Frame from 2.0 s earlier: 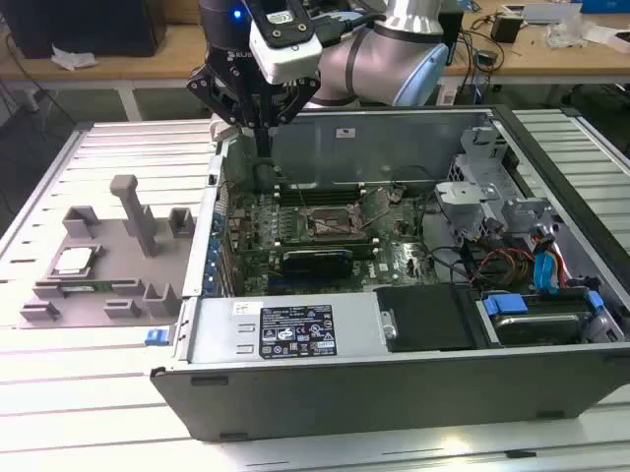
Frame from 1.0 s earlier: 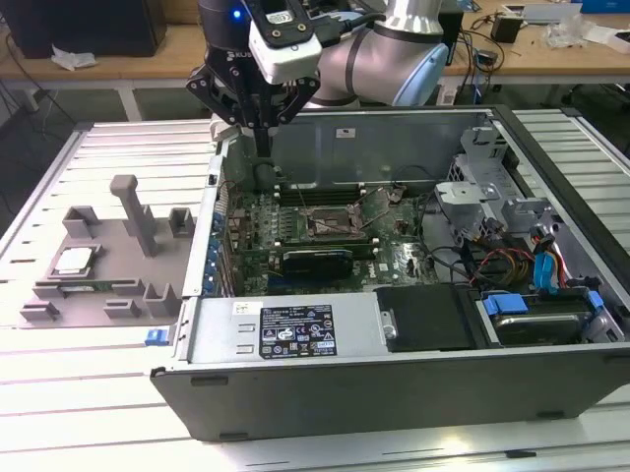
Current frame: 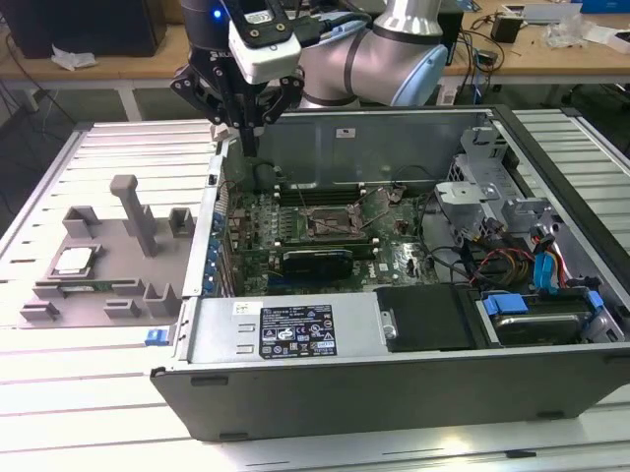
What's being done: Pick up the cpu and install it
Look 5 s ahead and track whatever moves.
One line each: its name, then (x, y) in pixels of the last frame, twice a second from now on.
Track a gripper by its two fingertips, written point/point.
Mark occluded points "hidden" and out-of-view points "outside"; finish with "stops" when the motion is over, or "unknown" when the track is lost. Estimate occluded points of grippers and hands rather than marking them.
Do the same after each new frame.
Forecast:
gripper: (254, 161)/(254, 161) (248, 161)/(248, 161) (240, 161)/(240, 161) (231, 160)/(231, 160) (221, 160)/(221, 160) (210, 160)/(210, 160) (200, 160)/(199, 160) (187, 160)/(187, 160) (175, 160)/(174, 160) (164, 159)/(163, 159) (151, 159)/(150, 159)

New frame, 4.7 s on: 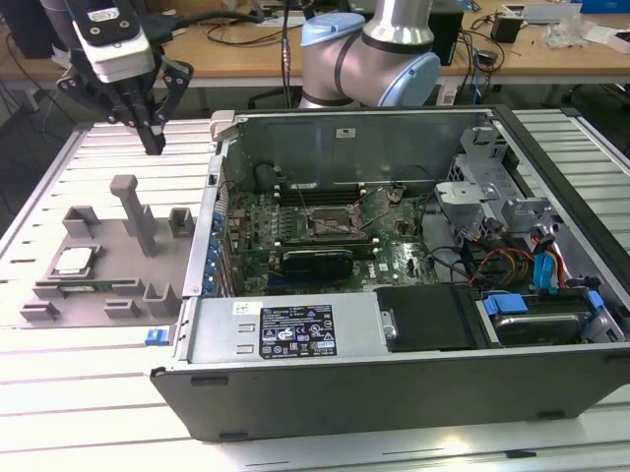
gripper: (158, 159)/(157, 159) (144, 159)/(144, 159) (131, 159)/(131, 159) (116, 159)/(116, 159) (97, 159)/(96, 159) (88, 159)/(88, 159) (77, 165)/(77, 165) (73, 172)/(73, 172) (71, 182)/(70, 182) (69, 191)/(69, 191) (68, 197)/(67, 197)

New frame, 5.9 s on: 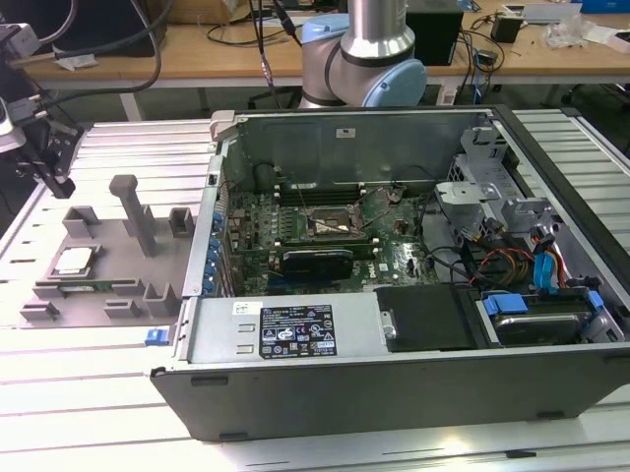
gripper: (68, 201)/(67, 201) (68, 202)/(67, 202) (67, 205)/(67, 205) (67, 212)/(67, 212) (68, 218)/(67, 218) (70, 224)/(70, 224) (72, 229)/(72, 229) (74, 235)/(74, 235) (74, 239)/(74, 239) (74, 240)/(73, 240) (71, 244)/(71, 244)

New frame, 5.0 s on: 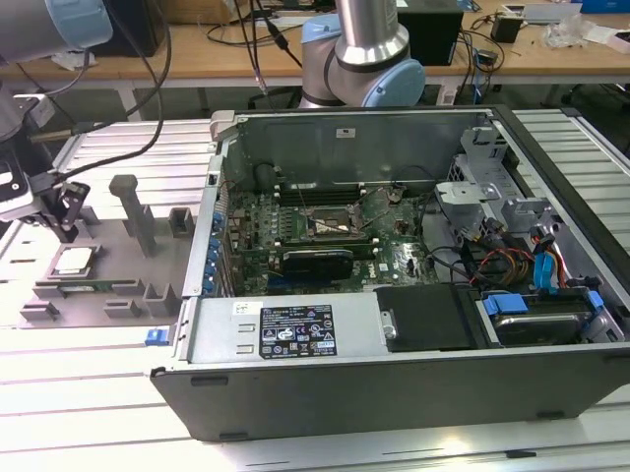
gripper: (71, 244)/(71, 244) (70, 249)/(70, 249) (71, 254)/(70, 254) (70, 259)/(69, 259) (68, 260)/(68, 260) (70, 260)/(66, 260) (80, 259)/(55, 259) (86, 258)/(56, 259) (88, 261)/(58, 262) stops

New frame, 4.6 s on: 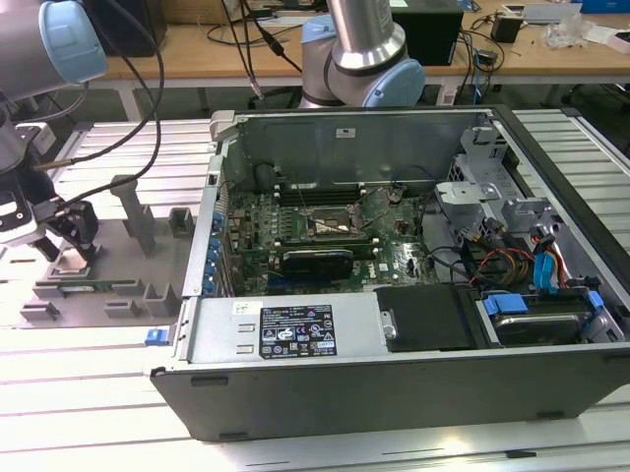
silver square CPU: (74, 260) (74, 260) (74, 260) (74, 260) (73, 260) (73, 260) (71, 258) (69, 256) (67, 254) (64, 251) (60, 246)

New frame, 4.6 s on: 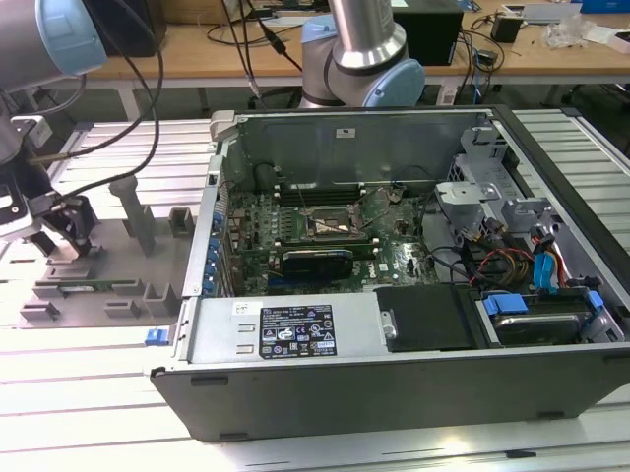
silver square CPU: (64, 251) (59, 244) (52, 234) (42, 221) (34, 209) (26, 198) (19, 186) (10, 174) (3, 161) hidden hidden
gripper: (85, 258)/(54, 259) (80, 251)/(49, 252) (73, 240)/(41, 241) (64, 227)/(31, 228) (58, 217)/(24, 218) (49, 205)/(14, 206) (43, 195)/(6, 196) (36, 184)/outside (26, 169)/outside (15, 152)/outside (1, 130)/outside

